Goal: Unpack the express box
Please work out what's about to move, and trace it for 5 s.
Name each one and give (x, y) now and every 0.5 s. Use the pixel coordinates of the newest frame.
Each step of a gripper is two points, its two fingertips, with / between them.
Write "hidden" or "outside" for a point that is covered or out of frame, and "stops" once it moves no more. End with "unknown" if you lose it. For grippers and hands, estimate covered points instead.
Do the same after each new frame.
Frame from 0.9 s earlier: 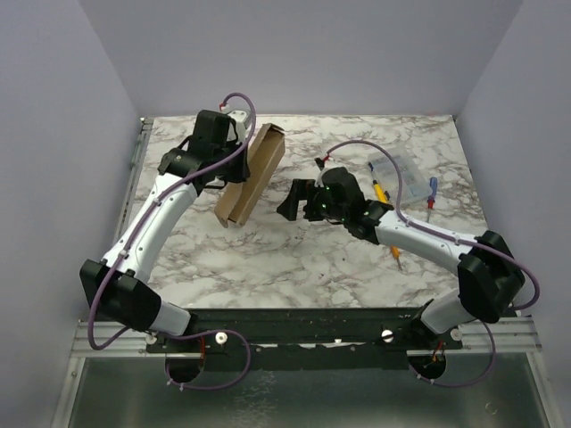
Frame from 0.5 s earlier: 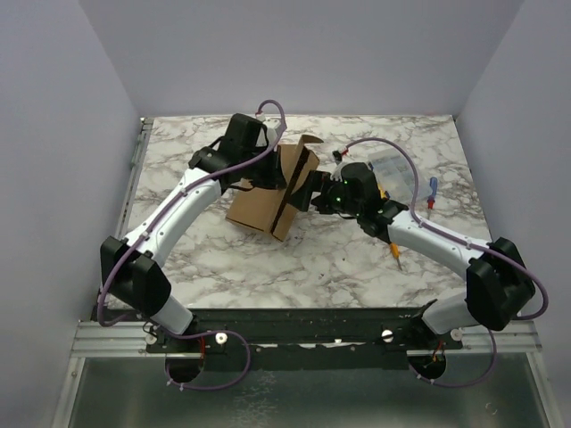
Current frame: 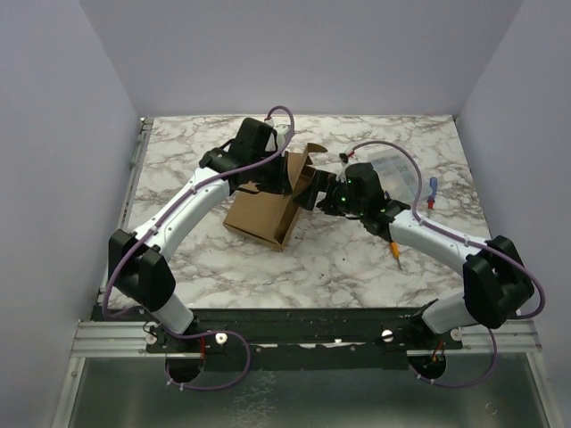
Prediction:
brown cardboard box: (270, 197) (271, 187) (247, 185) (247, 184) (259, 182) (270, 176) (265, 179) (271, 177) (271, 177) (272, 177) (279, 178)
blue blister package: hidden (270, 198) (245, 195) (244, 193) (260, 193) (278, 192) (280, 197) stops
robot's left gripper: (292, 191)/(292, 191) (274, 161)/(274, 161) (242, 143)/(242, 143) (253, 141)/(253, 141) (261, 138)/(261, 138) (238, 132)/(238, 132) (217, 145)/(232, 146) (214, 137)/(243, 139) (220, 147)/(248, 150) (220, 143)/(249, 146) (220, 142)/(249, 145)
robot's right gripper: (294, 200)/(317, 205) (286, 204)/(309, 209) (292, 203)/(312, 207) (275, 191)/(299, 194) (285, 195)/(305, 198) (303, 209)/(318, 210) (303, 209)/(328, 205) (284, 191)/(304, 170) (273, 200)/(281, 179) (271, 204)/(277, 184) (274, 202)/(279, 190)

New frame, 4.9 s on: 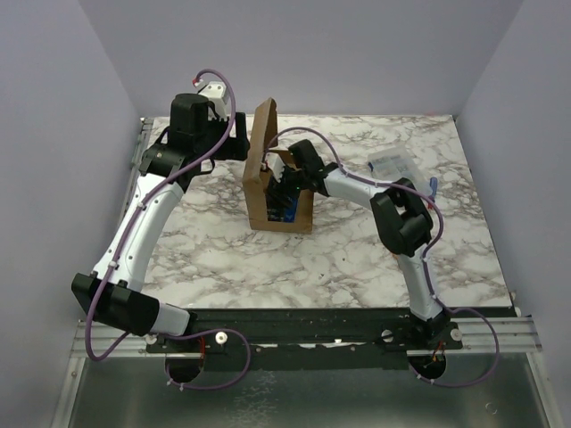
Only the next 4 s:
blue blister package: (282, 197) (287, 199) (305, 198) (322, 196) (322, 224) (319, 253) (318, 270) stops
robot's left gripper: (220, 141)/(249, 144) (222, 143)/(250, 146) (225, 148)/(253, 151) (227, 153)/(254, 155) (227, 153)/(254, 155) (217, 145)/(246, 147) (215, 147)/(245, 147) (211, 129)/(243, 129) (156, 101)/(196, 108)
robot's right gripper: (273, 204)/(279, 188) (278, 198)/(284, 189) (283, 181)/(291, 174) (318, 187)/(329, 185) (332, 229)/(343, 228) (316, 258)/(328, 259) (303, 261)/(329, 261) (309, 196)/(345, 190) (391, 115)/(439, 106)

